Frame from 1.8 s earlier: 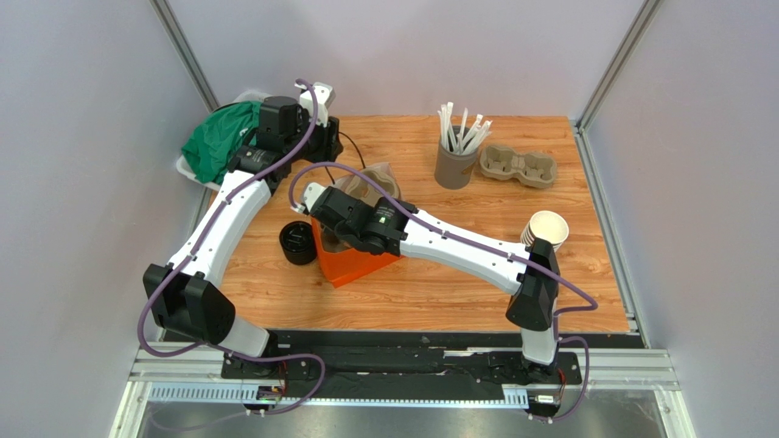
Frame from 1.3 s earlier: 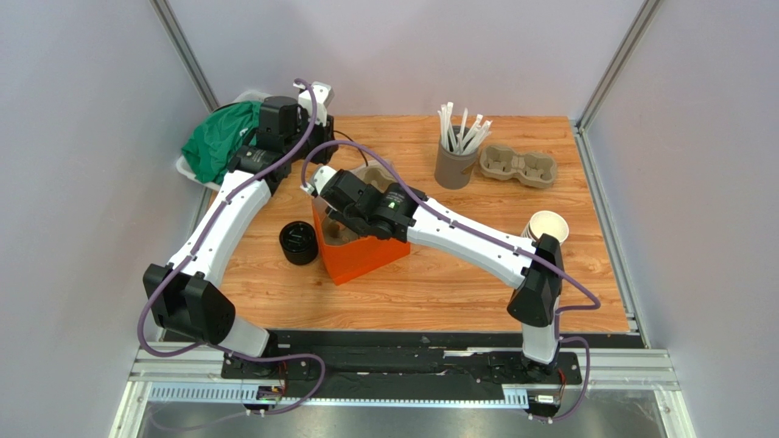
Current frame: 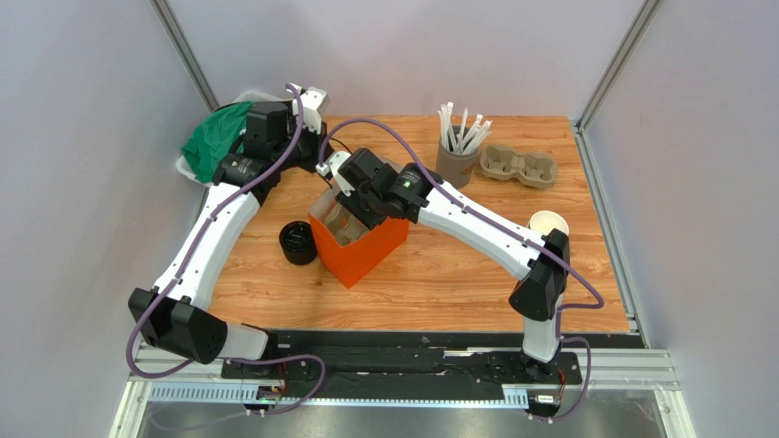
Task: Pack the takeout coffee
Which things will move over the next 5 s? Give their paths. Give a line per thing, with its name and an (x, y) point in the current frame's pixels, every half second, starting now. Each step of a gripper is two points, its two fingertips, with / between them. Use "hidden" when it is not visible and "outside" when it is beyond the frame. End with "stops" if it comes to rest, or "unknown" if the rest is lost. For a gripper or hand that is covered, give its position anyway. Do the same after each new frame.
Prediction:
cardboard cup carrier: (358, 215) (362, 216) (362, 219) (365, 225) (367, 229) (368, 232) hidden hidden hidden hidden hidden
robot's right gripper: (366, 218)/(374, 209) (369, 219)/(377, 211) (373, 225)/(380, 216) (378, 231)/(385, 222) (377, 234)/(383, 225) (378, 237)/(384, 228) (377, 240)/(386, 226) (368, 237)/(385, 210) (354, 195)/(380, 165) (357, 170)/(385, 136) (389, 189)/(408, 151)

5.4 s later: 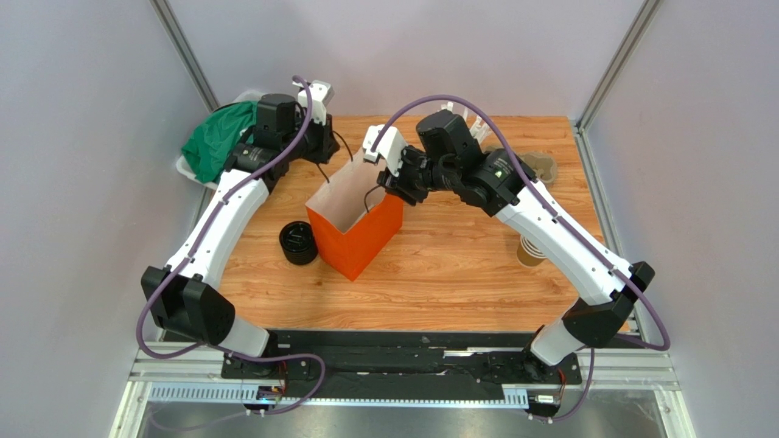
orange paper bag: (354, 214) (353, 202) (359, 204) (370, 194) (386, 192) (391, 210) (389, 214) (390, 212) (408, 226) (412, 218) (420, 215)
robot's left gripper: (336, 145)/(338, 146) (339, 121)/(339, 121) (358, 135)/(358, 135) (361, 105)/(361, 105) (387, 141)/(387, 141) (393, 152)/(393, 152) (395, 177)/(395, 177) (389, 161)/(389, 161) (379, 148)/(379, 148) (370, 150)/(370, 150) (374, 153)/(374, 153)
robot's right gripper: (388, 189)/(392, 177) (392, 164)/(392, 164) (399, 182)/(399, 182) (406, 179)/(406, 179) (428, 232)/(428, 232) (435, 257)/(435, 257) (436, 271)/(436, 271) (439, 223)/(439, 223) (437, 154)/(437, 154) (429, 151)/(429, 151) (431, 145)/(431, 145)

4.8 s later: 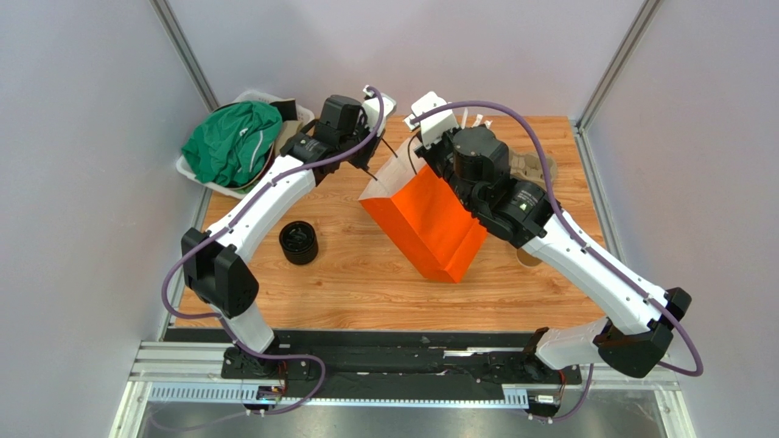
orange paper bag: (424, 213) (411, 220) (397, 206) (380, 183) (384, 199) (387, 193) (384, 183) (364, 164) (333, 144) (334, 138) (325, 137)
cardboard cup carrier: hidden hidden (400, 218) (374, 187) (377, 194) (379, 192) (383, 190) (364, 171) (334, 141) hidden hidden
robot's left gripper: (374, 153)/(374, 153) (375, 153)/(375, 153) (377, 134)/(377, 134) (378, 117)/(378, 117) (394, 160)/(394, 160) (390, 144)/(390, 144) (373, 110)/(373, 110) (341, 92)/(341, 92) (325, 79)/(325, 79) (317, 71)/(317, 72) (293, 65)/(325, 76)
robot's right gripper: (434, 134)/(434, 134) (428, 159)/(428, 159) (431, 171)/(431, 171) (431, 204)/(431, 204) (432, 242)/(432, 242) (435, 225)/(435, 225) (433, 168)/(433, 168) (433, 155)/(452, 141) (436, 148)/(464, 131) (439, 146)/(469, 130) (440, 147)/(472, 130)

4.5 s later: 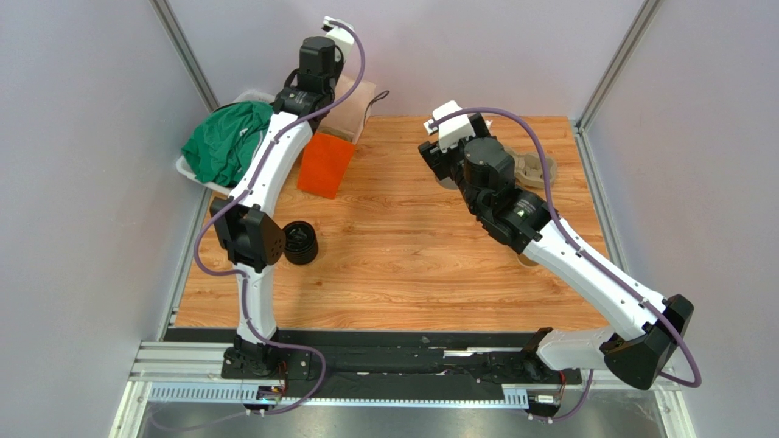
orange paper bag: (335, 137) (324, 137) (316, 136) stops
robot's left gripper: (315, 71)/(316, 72) (293, 64)/(325, 76) (267, 60)/(308, 74) (274, 144)/(307, 171) (260, 215)/(292, 241) (269, 222)/(299, 248) stops
robot's right gripper: (440, 146)/(469, 130) (439, 148)/(473, 130) (450, 153)/(490, 131) (512, 172)/(550, 156) (525, 217)/(548, 208) (526, 228)/(540, 222) (526, 231)/(536, 227) (529, 231)/(534, 229) (531, 230)/(532, 230) (537, 221)/(537, 221) (544, 188)/(544, 188)

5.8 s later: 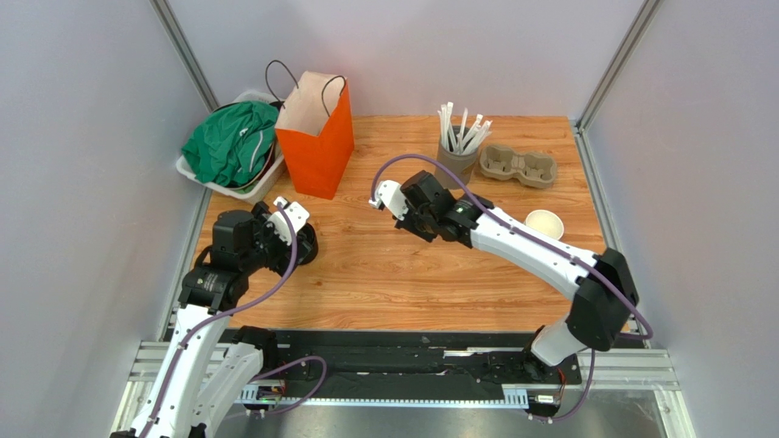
robot's left gripper: (272, 227)/(299, 252) (276, 220)/(302, 245) (276, 224)/(303, 248) (275, 222)/(302, 246) (280, 227)/(306, 250) (288, 234)/(310, 256) (295, 237)/(310, 252) (301, 243)/(309, 252) (304, 247)/(308, 251) (304, 246)/(306, 249) (301, 238)/(304, 240)
robot's right gripper: (419, 225)/(419, 225) (401, 222)/(401, 222) (403, 230)/(403, 229) (400, 235)/(404, 227) (400, 228)/(412, 209) (404, 224)/(416, 204) stops

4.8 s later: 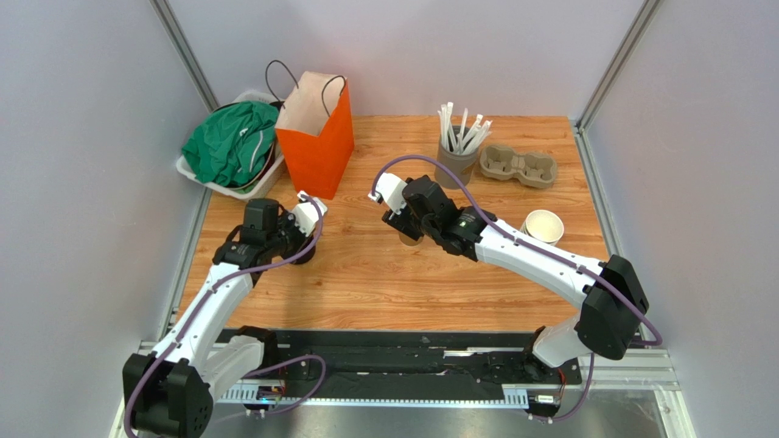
black cup lid: (297, 237) (297, 234) (314, 226) (335, 218) (338, 228) (339, 231) (340, 232) (341, 238) (350, 251) (371, 259) (374, 276)
robot's left gripper: (302, 239)/(304, 242) (302, 235)/(304, 237) (319, 243)/(320, 247) (336, 235)/(336, 237) (339, 246)/(339, 247) (338, 255)/(338, 257) (340, 255)/(340, 256) (338, 255)/(338, 256) (325, 252)/(327, 272) (324, 236)/(329, 260) (348, 229)/(350, 254)
robot's right gripper: (406, 220)/(418, 201) (408, 221)/(420, 200) (421, 216)/(432, 187) (396, 260)/(392, 229) (369, 252)/(362, 222) (358, 255)/(348, 227) (356, 262)/(346, 239) (350, 246)/(347, 240) (362, 261)/(360, 254) (389, 265)/(388, 257) (389, 281)/(387, 274)

